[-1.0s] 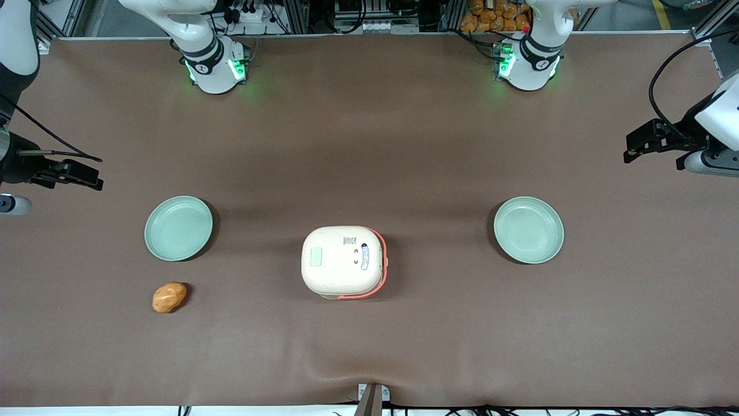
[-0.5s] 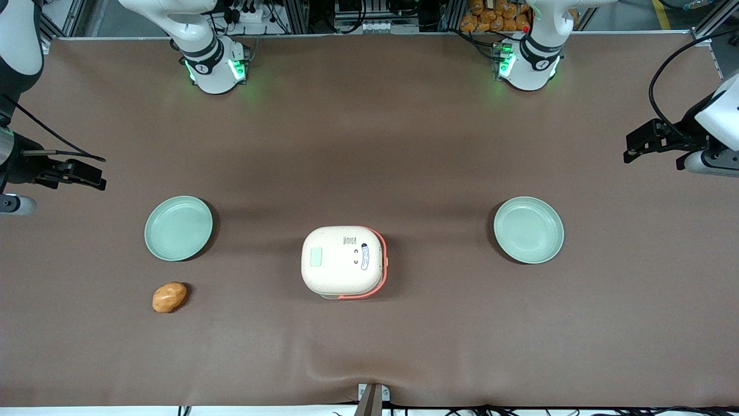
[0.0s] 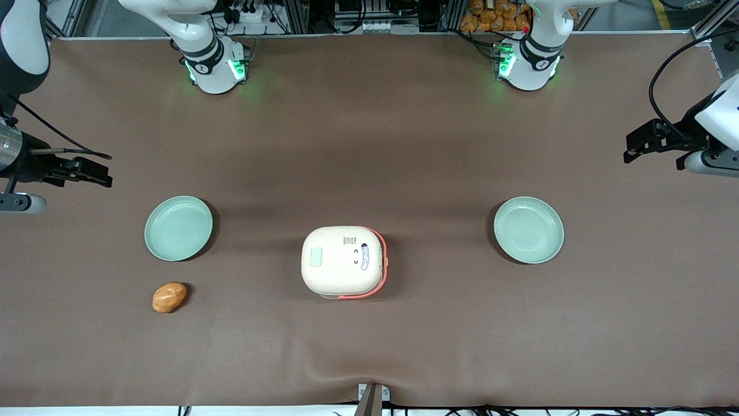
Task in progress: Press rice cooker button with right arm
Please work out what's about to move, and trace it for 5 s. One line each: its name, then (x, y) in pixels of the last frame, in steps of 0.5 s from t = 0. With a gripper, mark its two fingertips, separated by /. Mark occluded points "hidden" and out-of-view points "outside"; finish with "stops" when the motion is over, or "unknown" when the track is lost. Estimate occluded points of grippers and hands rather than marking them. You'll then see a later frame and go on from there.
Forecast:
left gripper: (110, 186)/(112, 180) (134, 186)/(135, 180) (186, 192)/(187, 187) (245, 216)/(246, 212) (288, 225)/(290, 220) (308, 242)/(311, 238) (315, 246)/(317, 242) (316, 248)/(318, 245) (317, 251)/(319, 247) (317, 253)/(320, 249) (301, 234)/(302, 230)

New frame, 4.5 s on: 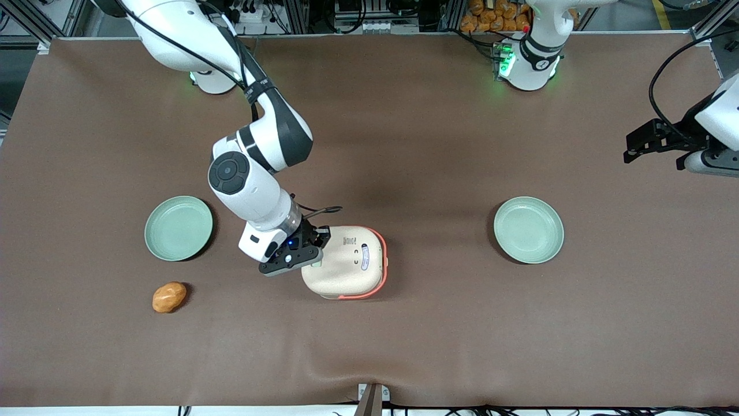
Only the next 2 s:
cream rice cooker lid: (342, 261) (356, 255) (371, 249) stops
left gripper: (318, 253)/(320, 250) (299, 232)/(301, 228) (280, 211)/(281, 207) (198, 196)/(199, 191) (127, 185)/(128, 179)

